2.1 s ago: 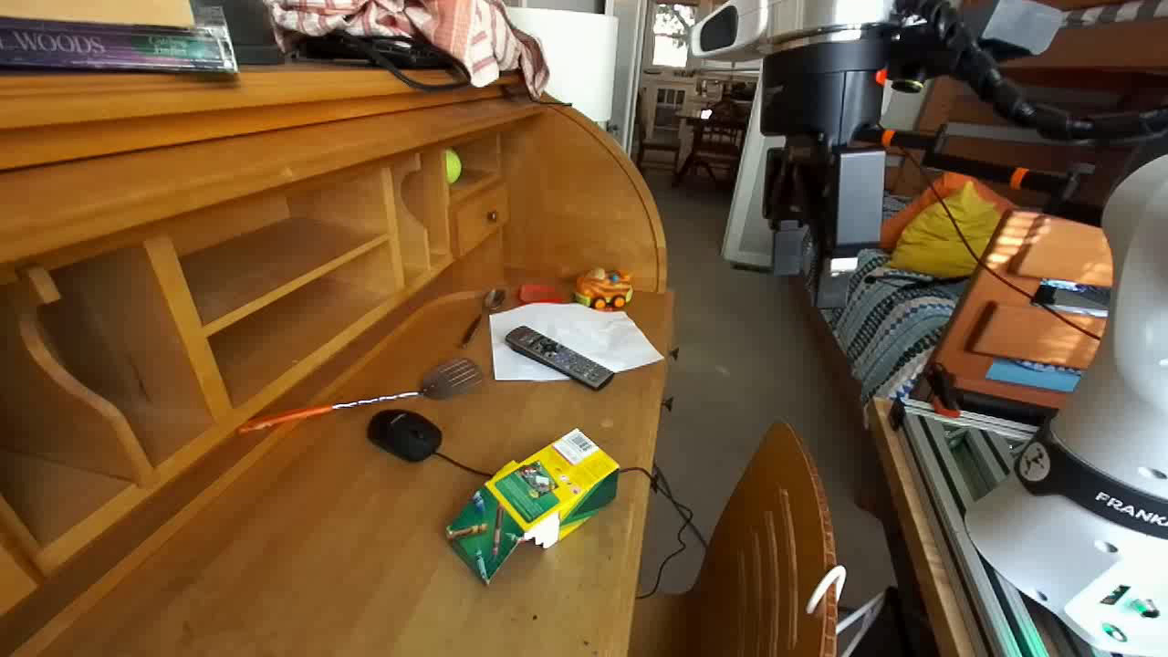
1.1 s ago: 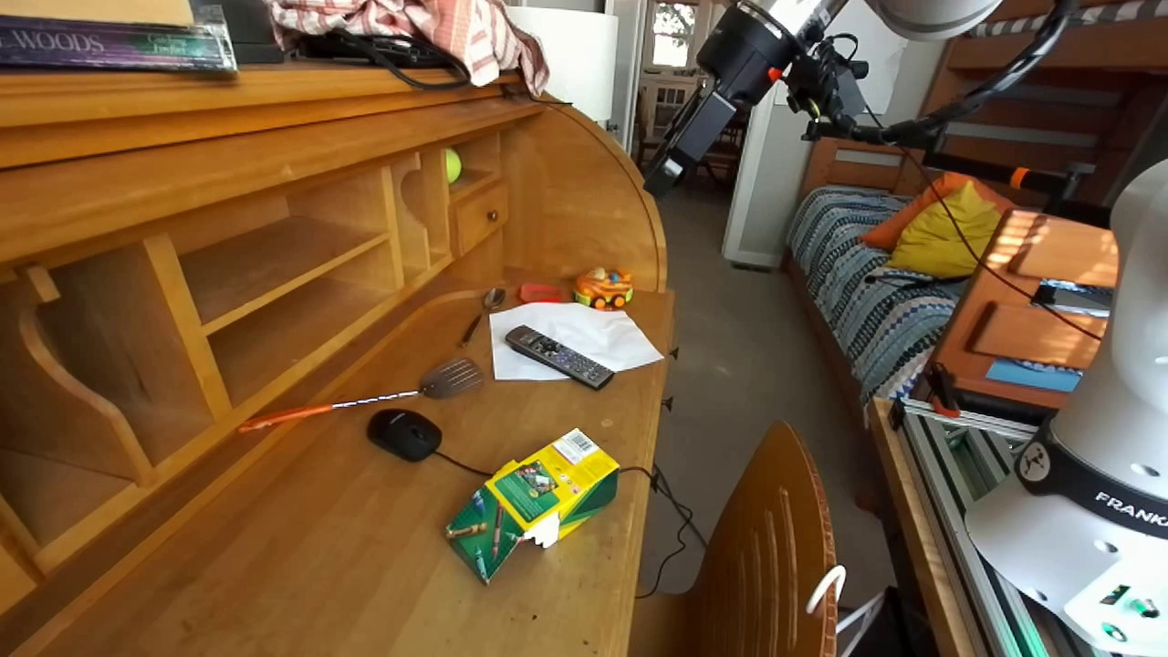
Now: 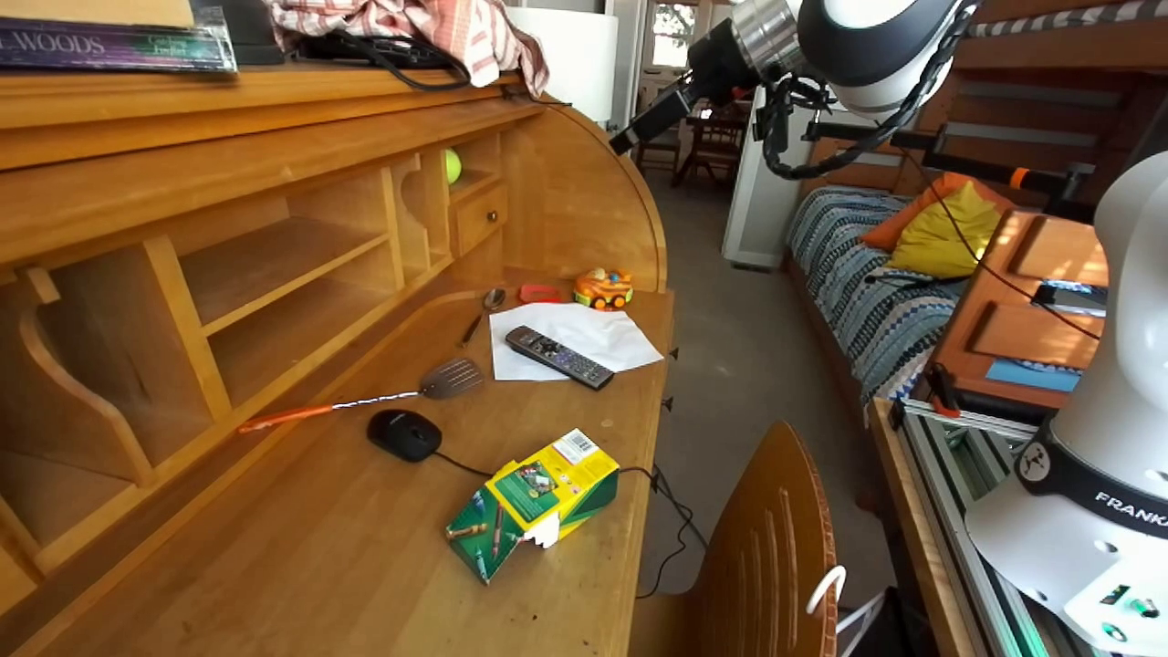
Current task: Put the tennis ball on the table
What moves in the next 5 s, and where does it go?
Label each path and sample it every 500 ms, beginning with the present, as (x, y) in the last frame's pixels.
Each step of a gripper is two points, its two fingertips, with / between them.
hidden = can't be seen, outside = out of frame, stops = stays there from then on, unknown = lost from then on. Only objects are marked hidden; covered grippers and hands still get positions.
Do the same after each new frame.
gripper: (631, 126)/(614, 147) (640, 108)/(616, 121) (646, 153)/(627, 168) (638, 180)/(619, 196) (625, 173)/(608, 188) (577, 154)/(557, 165) (545, 157)/(523, 166) (533, 143)/(512, 156) (530, 149)/(507, 163) (523, 157)/(498, 172) (494, 168)/(468, 182)

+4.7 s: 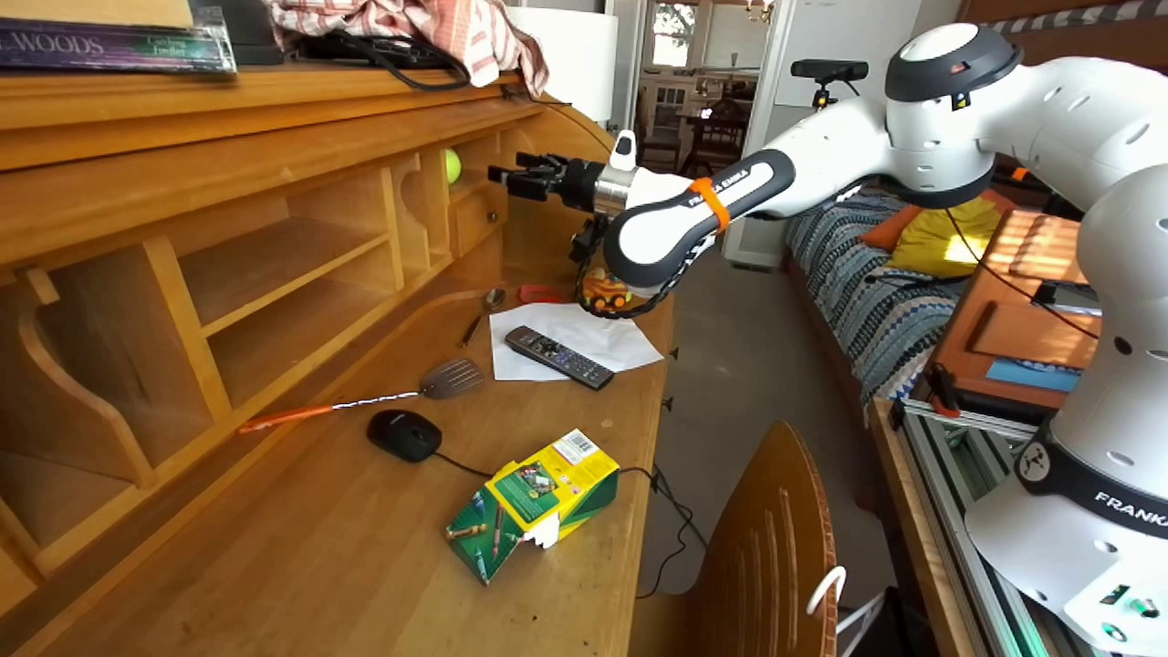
yellow-green tennis ball: (443, 166) (443, 166) (443, 166) (443, 166) (443, 166) (454, 164) (465, 162) (505, 161) (544, 159) (579, 181) (551, 234)
gripper: (515, 161)/(490, 175) (485, 165)/(458, 179) (466, 152)/(438, 165) (462, 156)/(433, 169) (456, 158)/(430, 170) (450, 159)/(431, 168) (477, 157)/(459, 165) (522, 154)/(505, 159) (558, 151)/(541, 160) (587, 168)/(575, 184) (554, 220)/(550, 238)

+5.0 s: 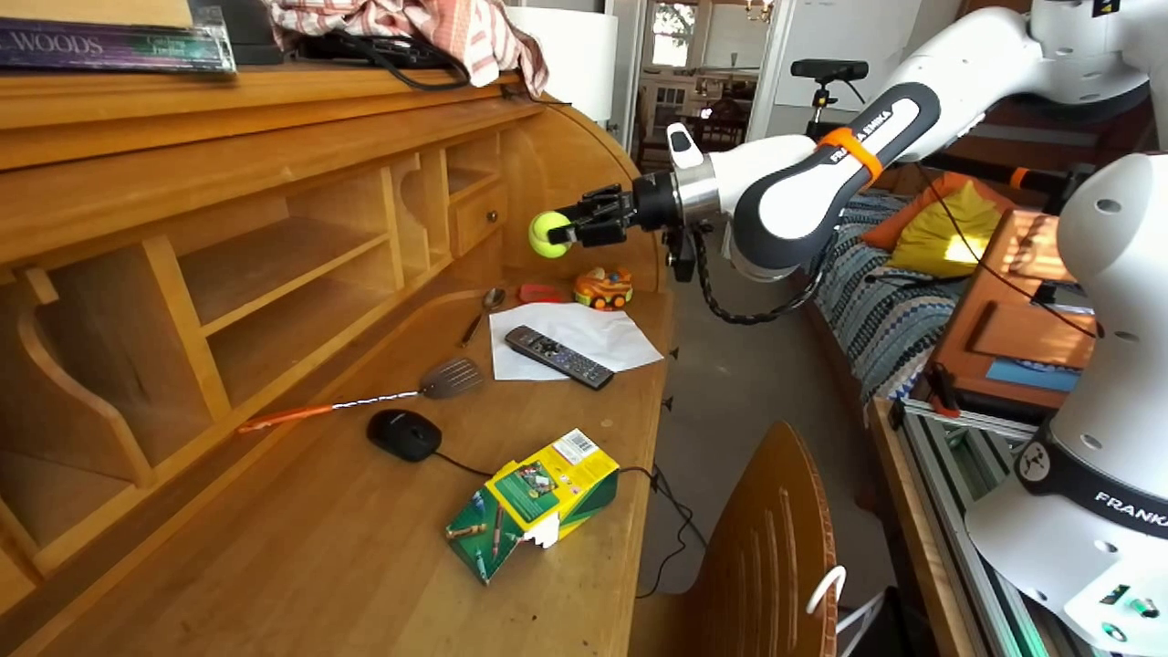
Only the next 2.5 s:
yellow-green tennis ball: (551, 234) (547, 244) (505, 289) (466, 331) (551, 416) (717, 478)
gripper: (554, 220)/(550, 238) (553, 222)/(550, 240) (509, 288)/(515, 311) (456, 264)/(464, 295) (455, 245)/(462, 281) (464, 247)/(473, 280)

